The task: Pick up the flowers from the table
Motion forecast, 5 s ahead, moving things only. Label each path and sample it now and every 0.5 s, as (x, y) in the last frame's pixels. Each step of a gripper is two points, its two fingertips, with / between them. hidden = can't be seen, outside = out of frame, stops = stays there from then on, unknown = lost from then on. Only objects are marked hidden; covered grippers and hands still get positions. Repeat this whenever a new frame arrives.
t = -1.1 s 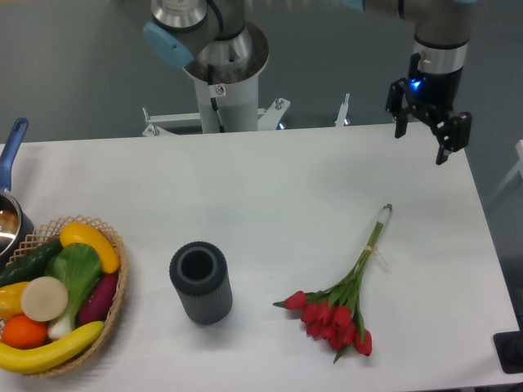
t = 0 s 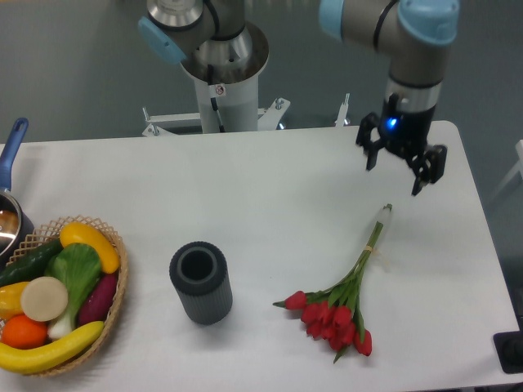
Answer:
red tulip bouquet: (342, 295) (342, 295) (342, 295) (342, 295) (342, 295) (342, 295) (342, 295) (340, 293) (336, 290) (334, 289) (328, 286)
gripper: (414, 190)/(371, 168) (382, 235)/(341, 213) (371, 260)/(330, 239) (367, 277)/(327, 256) (368, 287)/(329, 266) (366, 286)/(327, 265) (365, 288)/(326, 266) (359, 287)/(330, 271) (353, 284)/(337, 275) (351, 283)/(339, 276) (355, 275)/(343, 269)

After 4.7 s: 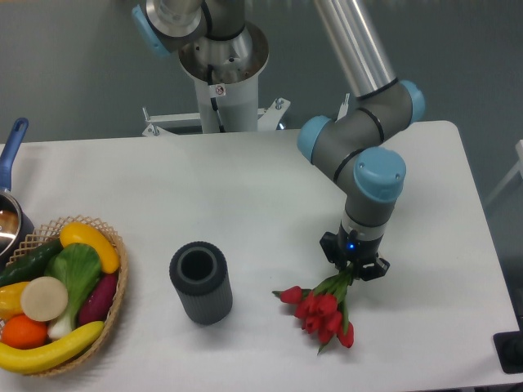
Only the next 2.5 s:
red tulip bouquet: (334, 288) (324, 285) (318, 261) (316, 229) (321, 218) (324, 212)
gripper: (352, 282)/(341, 276) (343, 277)/(330, 270) (331, 261)/(315, 254) (328, 236)/(310, 228) (326, 229)/(309, 220) (327, 231)/(309, 222)

